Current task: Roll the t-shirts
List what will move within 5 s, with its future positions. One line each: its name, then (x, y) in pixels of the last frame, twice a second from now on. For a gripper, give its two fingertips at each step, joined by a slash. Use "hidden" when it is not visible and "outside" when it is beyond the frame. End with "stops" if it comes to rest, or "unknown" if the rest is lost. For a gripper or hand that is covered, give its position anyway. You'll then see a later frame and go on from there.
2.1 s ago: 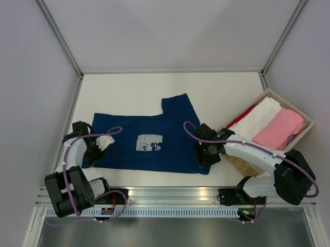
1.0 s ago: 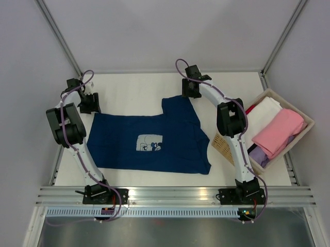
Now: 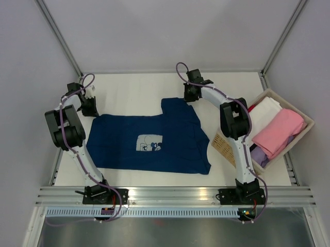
navy t-shirt: (151, 140) (151, 142) (149, 145) (148, 147) (148, 149) (148, 149) stops
robot's left gripper: (99, 116)/(99, 116) (94, 118)/(94, 118) (91, 123)/(91, 123) (90, 131)/(90, 131) (87, 127)/(87, 127) (86, 126)/(86, 126) (88, 136)/(88, 136) (85, 138)/(90, 140) (92, 132)/(98, 135) (84, 138)/(91, 140) (85, 140)/(91, 142)
robot's right gripper: (186, 101)/(186, 101) (193, 105)/(193, 105) (198, 117)/(198, 117) (199, 128)/(199, 128) (201, 132)/(201, 132) (201, 137)/(201, 137) (202, 148)/(202, 148) (199, 150)/(205, 149) (186, 137)/(192, 136) (182, 137)/(186, 137) (181, 138)/(181, 138)

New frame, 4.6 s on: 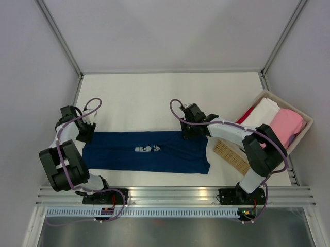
robot's left gripper: (84, 139)/(91, 141) (85, 140)/(91, 142) (86, 140)/(93, 141) (97, 135)/(103, 137) (115, 129)/(121, 133) (161, 151)/(161, 161) (174, 159)/(170, 170) (171, 164)/(169, 169) (172, 163)/(169, 169) (171, 162)/(169, 167) (168, 164)/(168, 164)
robot's right gripper: (183, 137)/(185, 137) (179, 140)/(179, 140) (169, 160)/(169, 160) (165, 170)/(170, 165) (193, 158)/(199, 158) (198, 164)/(202, 164) (197, 165)/(200, 165) (197, 165)/(200, 165) (196, 163)/(198, 163) stops

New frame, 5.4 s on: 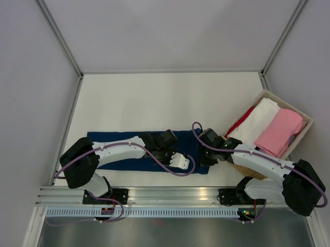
navy t-shirt: (147, 151) (147, 151) (147, 151) (147, 151) (147, 151) (147, 151) (147, 151) (146, 147) (145, 142) (144, 140) (143, 132)
robot's left gripper: (165, 161)/(165, 161) (166, 163)/(166, 163) (166, 163)/(166, 163) (165, 162)/(165, 162) (164, 161)/(161, 168) (154, 135)/(155, 139) (106, 134)/(109, 136) (94, 138)/(97, 139) (93, 136)/(97, 137) stops
robot's right gripper: (199, 166)/(199, 166) (193, 165)/(197, 165) (195, 167)/(195, 167) (196, 166)/(196, 166) (194, 167)/(197, 167) (189, 139)/(189, 139) (191, 131)/(191, 131) (188, 120)/(188, 120) (184, 101)/(184, 101) (188, 143)/(188, 143) (188, 122)/(188, 122)

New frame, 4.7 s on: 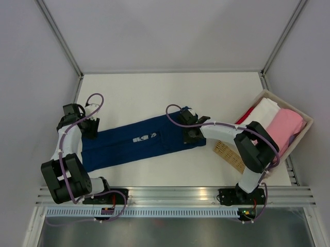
navy t-shirt: (144, 140) (143, 129) (142, 127) (142, 126) (141, 124) (142, 123) (143, 121) (144, 120) (148, 122) (152, 124) (155, 127)
robot's left gripper: (91, 134)/(97, 136) (97, 134)/(103, 135) (106, 137)/(111, 139) (100, 145)/(106, 147) (105, 147)/(111, 149) (131, 153)/(135, 158) (128, 134)/(133, 140) (104, 132)/(111, 135) (104, 136)/(112, 139) (113, 137)/(120, 141) (130, 142)/(134, 151)
robot's right gripper: (188, 141)/(188, 141) (183, 106)/(183, 106) (185, 94)/(186, 94) (179, 94)/(185, 96) (178, 93)/(178, 93) (170, 73)/(174, 75) (180, 92)/(187, 94) (144, 159)/(148, 150) (139, 172)/(140, 167) (160, 171)/(160, 171) (171, 178)/(175, 173)

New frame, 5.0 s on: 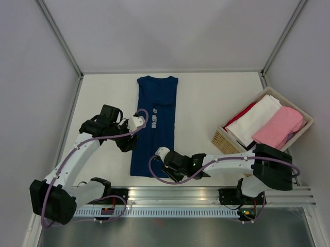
robot's left gripper: (132, 140)/(136, 148) (136, 167)/(132, 179) (138, 165)/(135, 172) (135, 171)/(135, 171) (137, 167)/(137, 167) (136, 164)/(136, 164) (136, 162)/(136, 162) (136, 162)/(136, 162) (136, 162)/(136, 162) (136, 161)/(136, 163) (135, 154)/(136, 163)
robot's right gripper: (170, 178)/(173, 173) (170, 175)/(174, 166) (170, 181)/(171, 174) (171, 176)/(171, 176) (171, 169)/(171, 169) (171, 160)/(171, 160) (171, 154)/(174, 152) (170, 169)/(172, 165) (169, 171)/(171, 166) (168, 168)/(168, 168) (167, 164)/(167, 164)

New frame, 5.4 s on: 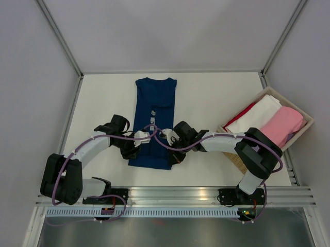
robot's left gripper: (135, 151)/(137, 158) (135, 159)/(135, 159) (132, 159)/(132, 159) (132, 158)/(132, 158) (132, 158)/(132, 158) (132, 158)/(132, 158) (132, 157)/(132, 158) (129, 141)/(131, 149) (132, 160)/(131, 170) (133, 159)/(133, 159) (129, 169)/(129, 169)
robot's right gripper: (169, 164)/(169, 164) (170, 165)/(170, 165) (168, 160)/(168, 160) (169, 160)/(169, 159) (168, 158)/(174, 146) (166, 172)/(168, 160) (163, 164)/(163, 163) (163, 165)/(163, 165) (165, 164)/(165, 164) (165, 166)/(165, 166) (166, 172)/(166, 172)

